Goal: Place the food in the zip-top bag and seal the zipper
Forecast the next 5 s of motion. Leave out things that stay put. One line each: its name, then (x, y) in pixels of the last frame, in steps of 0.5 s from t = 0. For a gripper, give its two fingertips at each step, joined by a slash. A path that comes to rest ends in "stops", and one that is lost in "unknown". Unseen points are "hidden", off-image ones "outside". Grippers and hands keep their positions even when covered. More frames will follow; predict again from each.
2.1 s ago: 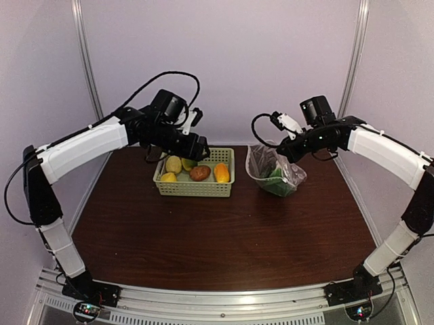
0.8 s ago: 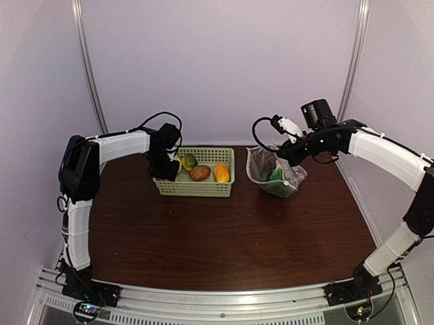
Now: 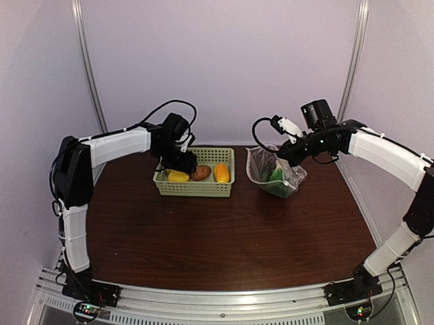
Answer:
clear zip-top bag: (275, 171) (275, 171) (275, 171) (275, 171) (274, 171) (273, 170) (275, 170) (279, 170) (289, 166) (302, 160) (295, 164)
yellow lemon: (178, 177) (178, 177) (177, 177) (177, 172) (215, 162) (259, 158) (262, 165) (272, 169) (278, 168) (282, 166) (281, 165)
green leafy vegetable: (277, 183) (277, 183) (277, 183) (277, 183) (276, 183) (275, 184) (274, 185) (277, 186) (291, 181) (308, 173) (303, 179)
robot's left gripper: (180, 168)/(195, 171) (167, 172)/(185, 175) (170, 174)/(188, 178) (168, 171)/(184, 173) (207, 154)/(220, 157) (250, 162)/(261, 162) (253, 162)/(265, 160) (256, 163)/(272, 161) (247, 150)/(267, 151) (189, 153)/(212, 157) (189, 160)/(207, 167)
robot's right gripper: (279, 155)/(279, 155) (279, 155)/(279, 155) (278, 155)/(278, 155) (278, 156)/(278, 156) (277, 154)/(277, 154) (273, 152)/(273, 152) (270, 149)/(270, 149) (274, 148)/(274, 148) (292, 135)/(292, 135) (315, 117)/(315, 117) (295, 139)/(295, 139)

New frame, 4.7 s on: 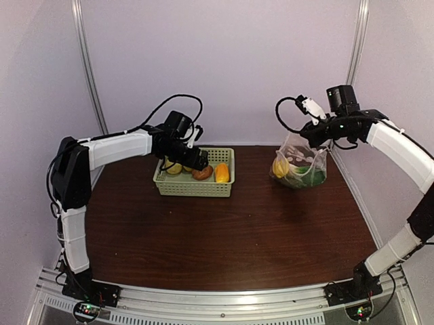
clear zip-top bag: (300, 162) (292, 166) (285, 170) stops
brown potato: (202, 172) (202, 172) (203, 172) (205, 171) (206, 170) (203, 171) (201, 171) (201, 171) (202, 170) (202, 152) (219, 140)
green leafy vegetable: (309, 176) (299, 181) (291, 185) stops
robot's left gripper: (187, 159)/(207, 165) (188, 163)/(204, 170) (193, 168)/(205, 173) (194, 169)/(206, 175) (196, 169)/(206, 174) (192, 156)/(200, 159) (194, 148)/(212, 155) (190, 167)/(208, 173) (194, 174)/(205, 178) (191, 160)/(202, 163) (202, 146)/(213, 148)
robot's right gripper: (302, 133)/(302, 133) (294, 141)/(294, 141) (293, 146)/(293, 146) stops

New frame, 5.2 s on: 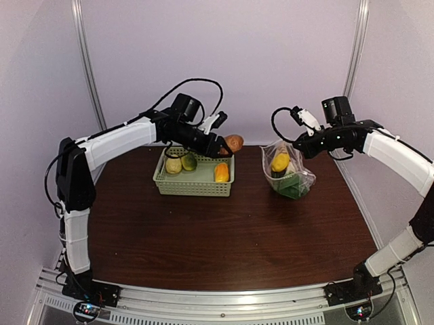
brown potato: (231, 144) (272, 157) (275, 160) (275, 167) (275, 171) stops
green-yellow citrus: (189, 162) (189, 162) hidden hidden (189, 162) (189, 162) (189, 162) (191, 164) (209, 148) (250, 154) (275, 163)
green leafy vegetable: (291, 186) (290, 186) (284, 192) (282, 192) (284, 189) stops
robot's left gripper: (222, 154)/(232, 156) (264, 171)/(271, 168) (269, 174)/(276, 168) (267, 177)/(278, 169) (234, 152)/(250, 153) (174, 165)/(191, 165) (182, 155)/(199, 156) (186, 161)/(196, 163) (190, 152)/(200, 152) (260, 152)/(269, 157) (267, 166)/(276, 168)
robot's right gripper: (294, 145)/(294, 145) (290, 146)/(290, 146) (288, 150)/(288, 150) (282, 157)/(282, 157) (290, 142)/(290, 142) (293, 154)/(293, 154) (291, 153)/(291, 153) (291, 153)/(291, 153) (291, 153)/(291, 153) (291, 153)/(291, 153) (290, 150)/(290, 150)

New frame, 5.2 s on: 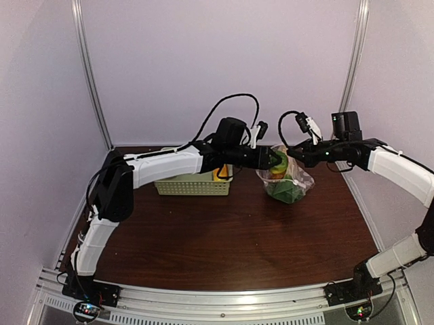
clear zip-top bag: (285, 175) (284, 176) (288, 173) (293, 168) (294, 169) (296, 164) (298, 154) (300, 152) (302, 165) (292, 166) (293, 168)
yellow lemon: (281, 162) (281, 164) (284, 165) (287, 165) (287, 164) (287, 161) hidden hidden (299, 164) (293, 166) (295, 165)
brown potato: (277, 173) (278, 173) (283, 171) (288, 169) (288, 168) (288, 165) (283, 161) (281, 162) (297, 167) (291, 168) (291, 167)
green-yellow citrus: (277, 162) (277, 170) (282, 176) (288, 175) (288, 176) (289, 172) (291, 161) (293, 156) (294, 172) (284, 172) (284, 173)
green leafy vegetable: (285, 190) (284, 192) (288, 191) (295, 188) (296, 188) (297, 183) (299, 174) (303, 172) (309, 183) (295, 186) (297, 187)
robot's left gripper: (270, 160)/(280, 161) (273, 164)/(287, 164) (273, 162)/(289, 163) (238, 133)/(254, 136) (261, 180)/(275, 180) (273, 162)/(278, 160) (284, 118)/(285, 118) (283, 123)/(285, 123) (224, 164)/(238, 163) (175, 157)/(193, 160) (167, 152)/(187, 157)
robot's right gripper: (288, 152)/(288, 152) (285, 152)/(285, 152) (293, 147)/(293, 147) (305, 142)/(305, 142) (305, 143)/(305, 143) (304, 144)/(304, 144) (322, 99)/(322, 99) (322, 112)/(322, 112) (306, 133)/(306, 133) (301, 135)/(301, 135) (299, 139)/(299, 139)

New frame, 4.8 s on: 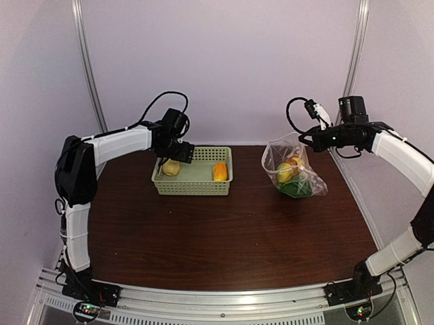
clear zip-top bag: (292, 167) (293, 168) (293, 169) (294, 169) (294, 169) (293, 170) (290, 173) stops
yellow lemon: (295, 165) (295, 165) (294, 165) (294, 165) (294, 165) (294, 165) hidden hidden hidden (286, 167) (286, 167)
brown potato: (291, 167) (291, 167) (290, 167) (290, 167) (290, 167) (290, 167) hidden hidden hidden (282, 171) (282, 171)
green-yellow citrus: (284, 173) (285, 173) (285, 174) (285, 175) (285, 175) (285, 176) (280, 181) stops
pale yellow bumpy fruit: (171, 166) (171, 166) (171, 166) (174, 165) (206, 136) (274, 151) (286, 156) (283, 162) (284, 169) (293, 172) (294, 171)
green leafy vegetable: (296, 186) (297, 187) (297, 188) (298, 188) (298, 188) (297, 189) (292, 192) stops
robot's left gripper: (169, 154)/(190, 158) (166, 154)/(185, 160) (163, 161)/(181, 167) (168, 163)/(182, 167) (194, 136)/(209, 137) (274, 149)/(283, 153) (281, 156)/(292, 156) (277, 161)/(290, 158) (275, 162)/(292, 158) (261, 138)/(277, 135) (258, 178)/(267, 178)
robot's right gripper: (300, 139)/(300, 139) (299, 139)/(299, 139) (299, 141)/(299, 141) (299, 142)/(299, 142) (300, 142)/(300, 142) (300, 141)/(300, 141) (297, 139)/(297, 139) (292, 146)/(292, 146) stops

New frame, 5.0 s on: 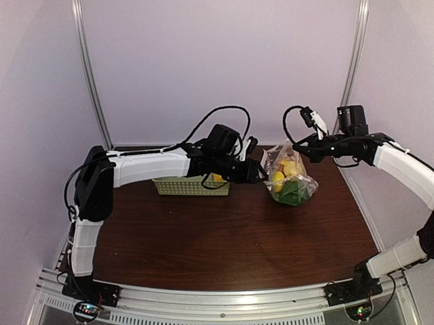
clear zip-top bag: (288, 175) (293, 163) (299, 147) (287, 149) (295, 163) (296, 172) (292, 167) (292, 168) (292, 169) (289, 170) (286, 171)
brown potato: (282, 171) hidden hidden hidden hidden (287, 167) (286, 163) (286, 163) (286, 164) hidden hidden
green-yellow citrus: (278, 181) (283, 169) (289, 153) (274, 152) (284, 168) (287, 177) (285, 172) (285, 173) (284, 174) (281, 176) (277, 177)
pale yellow bumpy fruit: (294, 171) (300, 161) (308, 148) (289, 151) (298, 159) (302, 164) (300, 161) (300, 162) (299, 162) (296, 162) (292, 162)
orange mango: (220, 172) (220, 172) (220, 172) (220, 172) (220, 172) (220, 172) (220, 172) (222, 171) (227, 170) (243, 167) (260, 165)
green leafy vegetable: (292, 192) (296, 181) (302, 166) (287, 168) (298, 180) (299, 188) (296, 184) (296, 185) (296, 186) (293, 187) (290, 188)
robot's left gripper: (258, 178)/(267, 178) (271, 158)/(271, 158) (268, 145)/(269, 145) (274, 125)/(275, 125) (255, 129)/(265, 131) (199, 147)/(213, 146) (209, 174)/(223, 173) (216, 178)/(227, 177) (215, 174)/(224, 174) (234, 134)/(242, 136) (266, 168)/(273, 169)
robot's right gripper: (294, 147)/(294, 147) (300, 139)/(300, 139) (310, 120)/(310, 120) (305, 115)/(305, 115) (306, 112)/(306, 112) (297, 145)/(297, 145) (297, 139)/(297, 139) (297, 140)/(297, 140) (298, 142)/(298, 142) (297, 142)/(297, 142) (290, 140)/(290, 140)

